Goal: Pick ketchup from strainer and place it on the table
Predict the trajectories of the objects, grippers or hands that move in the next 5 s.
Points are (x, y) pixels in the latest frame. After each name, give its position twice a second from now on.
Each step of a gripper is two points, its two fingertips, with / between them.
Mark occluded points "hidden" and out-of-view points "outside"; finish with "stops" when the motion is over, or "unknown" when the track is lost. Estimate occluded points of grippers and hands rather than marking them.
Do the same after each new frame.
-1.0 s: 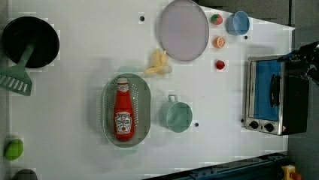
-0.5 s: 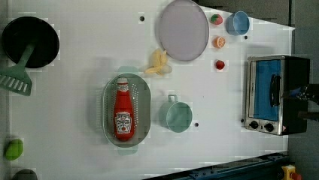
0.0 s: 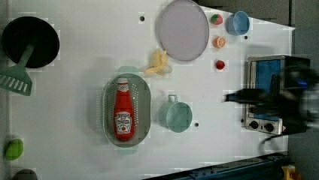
red ketchup bottle: (124, 111) (124, 111) (124, 111) (124, 111) (123, 111) (123, 111) (128, 113) (134, 115) (165, 93) (217, 59) (254, 58)
black robot gripper: (224, 98)/(248, 110) (164, 122)/(187, 124) (126, 127)/(146, 135) (114, 126)/(134, 127) (114, 117)/(133, 117) (113, 114)/(131, 115) (117, 116)/(138, 118) (121, 118)/(144, 121) (153, 93)/(176, 98) (207, 59)/(228, 67) (249, 54)/(265, 63)

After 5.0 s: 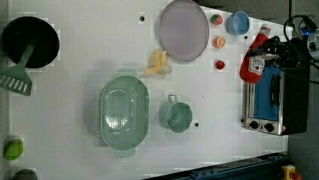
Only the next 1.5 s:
red ketchup bottle: (255, 57) (243, 69) (221, 82) (212, 84)
black robot gripper: (250, 53)/(266, 62) (236, 67)/(252, 75) (214, 82)/(229, 87) (208, 82)/(222, 91)

